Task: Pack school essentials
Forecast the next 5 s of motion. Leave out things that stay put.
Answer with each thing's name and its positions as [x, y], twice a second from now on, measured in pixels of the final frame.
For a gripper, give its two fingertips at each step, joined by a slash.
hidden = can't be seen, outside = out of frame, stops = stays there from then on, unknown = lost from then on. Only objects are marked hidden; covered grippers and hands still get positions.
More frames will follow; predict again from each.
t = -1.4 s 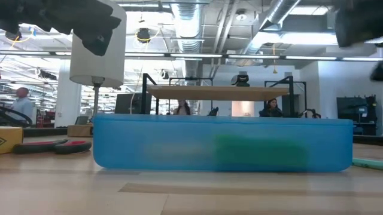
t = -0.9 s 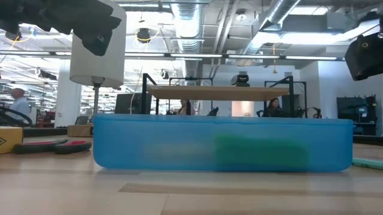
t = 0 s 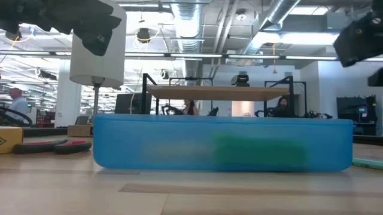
blue marker: hidden hidden hidden hidden hidden hidden hidden hidden hidden [379, 150] [327, 75]
robot's right gripper: outside outside outside outside outside outside outside outside outside outside [343, 66]/[343, 66]

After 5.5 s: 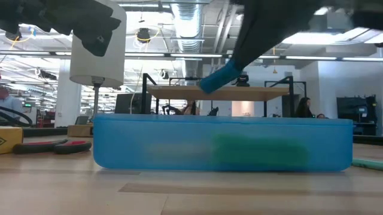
translucent blue pencil case: [223, 143] [223, 143] [223, 143] [223, 143] [223, 143] [223, 143] [223, 143] [214, 144] [203, 145] stops
blue marker: [221, 76] [223, 110] hidden hidden hidden hidden hidden hidden hidden hidden hidden
mint green pen: [369, 164] [369, 164] [369, 164] [369, 164] [369, 164] [369, 164] [369, 161] [366, 149] [363, 135] [319, 122] [214, 135]
green highlighter: [261, 152] [261, 152] [261, 152] [261, 152] [261, 152] [261, 152] [261, 152] [251, 153] [238, 154] stops
robot's right gripper: [236, 68]/[236, 68] [234, 93]/[224, 90] [298, 91]/[277, 89] outside outside/[379, 97] outside outside outside outside [343, 85]/[343, 85] [216, 89]/[216, 89]

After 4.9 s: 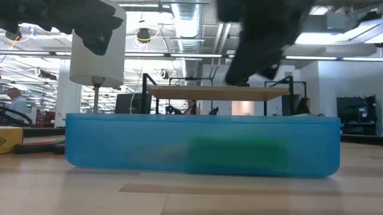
mint green pen: [224, 132] [171, 149] [171, 149] [171, 149] [171, 149] [171, 149] [171, 149] [171, 149] [171, 149] [173, 149] [176, 149]
yellow and green crayon box: [8, 140] [8, 140] [8, 140] [8, 140] [8, 140] [8, 140] [8, 140] [8, 140] [18, 142] [21, 139] [23, 136]
red and black scissors: [53, 146] [53, 146] [53, 146] [53, 146] [53, 146] [53, 146] [53, 146] [53, 146] [65, 146] hidden hidden
robot's left gripper: [121, 21]/[115, 13] [121, 24]/[114, 16] [116, 38]/[111, 31] [75, 51]/[66, 42] [16, 65]/[2, 55] outside outside outside outside outside [1, 139]/outside
robot's right gripper: [228, 78]/[228, 78] [200, 36]/[200, 39] [239, 5]/[239, 7] [229, 11]/[228, 14] [209, 17]/[208, 19] [122, 25]/[124, 28] [49, 67]/[55, 71] [32, 126]/[39, 126] [43, 132]/[50, 132] [49, 150]/[55, 149] [55, 152]/[61, 151]

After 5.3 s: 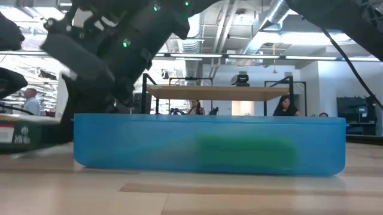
yellow and green crayon box: [25, 134] [54, 115] [83, 96] [113, 78] [130, 104] [144, 124] stops
red and black scissors: hidden hidden hidden [101, 144] [101, 144] [101, 144] [101, 144] [101, 144] [96, 144] [88, 144] [71, 141]
green highlighter: [246, 153] [246, 153] [246, 153] [246, 153] [251, 154] [255, 155] stops
robot's left gripper: [4, 135]/outside [6, 108]/outside [39, 95]/[24, 94] [109, 85]/[100, 83] [126, 117]/[118, 115] [116, 81]/[108, 78] [116, 97]/[109, 96] [104, 119]/[87, 120] [96, 149]/[76, 154] [84, 153]/[79, 154] [65, 141]/[60, 142]
robot's right gripper: [57, 140]/[63, 140] [61, 117]/[67, 118] [81, 67]/[86, 71] [155, 98]/[157, 99] [213, 127]/[213, 125] [207, 74]/[206, 75] [229, 66]/[229, 69] [236, 69]/[236, 73] [229, 64]/[229, 68] stops

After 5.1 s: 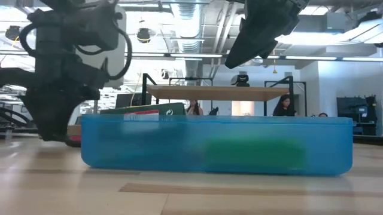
translucent blue pencil case: [217, 145] [217, 145] [217, 145] [217, 145] [217, 145] [217, 145] [217, 145] [214, 144] [204, 143] [199, 142] [199, 142]
yellow and green crayon box: [144, 124] [144, 124] [144, 124] [144, 124] [144, 124] [144, 124] [144, 124] [141, 125] [127, 125] [123, 124] [123, 124]
red and black scissors: [67, 140] [73, 106] [155, 78] [214, 76] [235, 108] [235, 115] [235, 115] [232, 117] [219, 127] [215, 130] [216, 130]
green highlighter: [255, 155] [255, 155] [255, 155] [255, 155] [255, 155] [255, 155] [255, 155] [253, 155] [243, 155] [238, 155] [238, 155]
robot's left gripper: [60, 137]/[54, 138] [65, 110]/[60, 110] [134, 68]/[128, 67] [209, 83]/[205, 82] [213, 113]/[210, 113] [223, 101]/[211, 99] [217, 76]/[210, 72] [208, 123]/[203, 125] [193, 132]/[189, 133] [188, 127]/[187, 126] [193, 75]/[186, 69]
robot's right gripper: [227, 63]/[226, 67] [224, 62]/[224, 66] [249, 40]/[250, 43] [275, 31]/[276, 34] [277, 31]/[278, 33] [277, 31]/[278, 33] [276, 40]/[277, 43] [270, 45]/[271, 47] [270, 45]/[271, 47] [270, 45]/[271, 47] [263, 41]/[264, 43]

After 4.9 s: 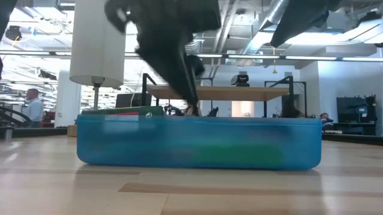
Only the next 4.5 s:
translucent blue pencil case: [199, 142] [199, 142] [199, 142] [199, 142] [199, 142] [195, 141] [195, 134] [194, 129] [189, 120] [176, 108]
yellow and green crayon box: [123, 124] [123, 124] [123, 124] [123, 124] [123, 124] [119, 124] [119, 124] [118, 124] [114, 124] [98, 125]
red and black scissors: [215, 130] [218, 128] [218, 128] [218, 128] [217, 128] [215, 127] [215, 127] [215, 127] [212, 126] [195, 121]
green highlighter: [238, 155] [238, 155] [238, 155] [238, 155] [238, 155] [235, 156] [235, 156] [235, 156] [230, 156] [211, 156]
robot's left gripper: [194, 104]/[188, 100] [150, 55]/[142, 50] [125, 108]/[125, 108] [133, 136]/[133, 136] [142, 141]/[142, 141] [146, 136]/[146, 136] [151, 122]/[151, 122] [153, 119]/[153, 119] [155, 116]/[155, 116] [155, 74]/[155, 74]
robot's right gripper: [269, 44]/[270, 46] [256, 80]/[257, 82] [266, 118]/[267, 118] [268, 135]/[268, 135] [254, 151]/[254, 151] [248, 135]/[249, 135] [246, 132]/[246, 133] [242, 127]/[242, 127] [232, 114]/[233, 115] [226, 92]/[226, 92]

